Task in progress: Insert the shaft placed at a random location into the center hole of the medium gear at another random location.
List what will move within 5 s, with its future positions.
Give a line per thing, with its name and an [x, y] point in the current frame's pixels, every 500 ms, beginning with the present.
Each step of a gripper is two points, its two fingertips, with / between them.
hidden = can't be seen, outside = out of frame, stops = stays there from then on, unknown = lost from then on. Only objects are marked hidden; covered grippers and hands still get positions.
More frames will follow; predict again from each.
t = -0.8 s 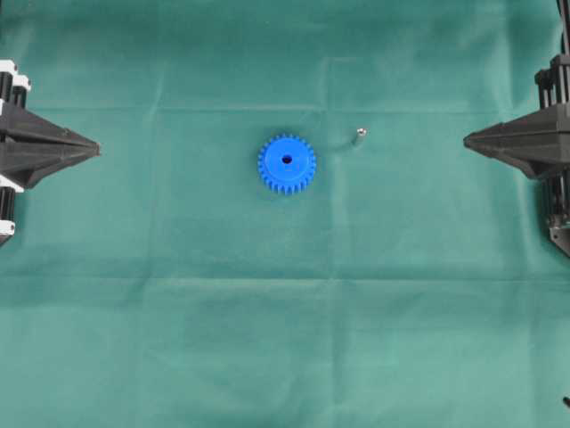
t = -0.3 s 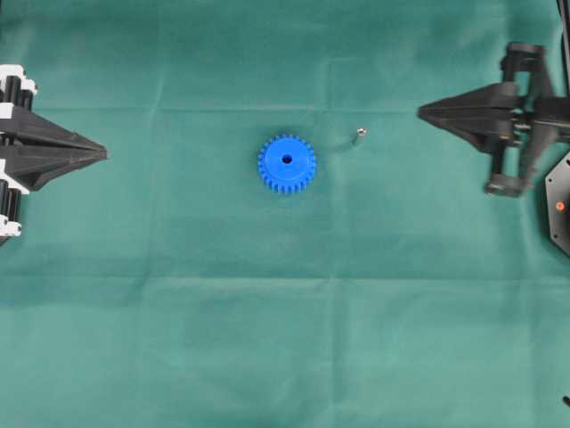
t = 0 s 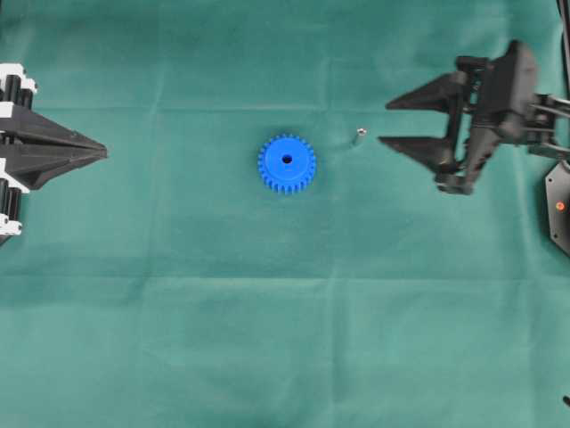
small metal shaft: [360, 136] [360, 136] [359, 136] [359, 136] [358, 131] [356, 124] [334, 127] [297, 143] [287, 148] stops
robot's right gripper: [372, 145]/[380, 98] [353, 150]/[363, 105] [350, 147]/[360, 108] [353, 132]/[355, 125] [354, 123]/[356, 116] [356, 115]/[358, 108] [329, 121]/[331, 114] [285, 139]/[286, 131] [278, 143]/[279, 135] [277, 147]/[278, 139] [275, 148]/[276, 141]

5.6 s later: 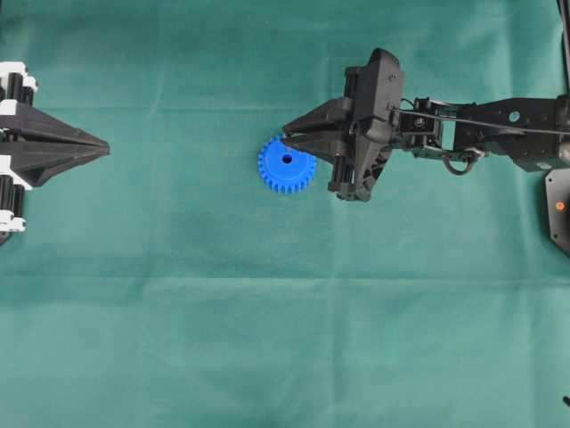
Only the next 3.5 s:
small metal shaft: [287, 144] [286, 149] [285, 151] [284, 148] [285, 153] [287, 157] stops
robot's right gripper: [278, 138]/[280, 130] [277, 144]/[278, 136] [276, 146]/[278, 138] [275, 143]/[276, 135] [276, 149]/[277, 142] [278, 155]/[279, 148] [279, 157]/[280, 149] [274, 177]/[282, 128]

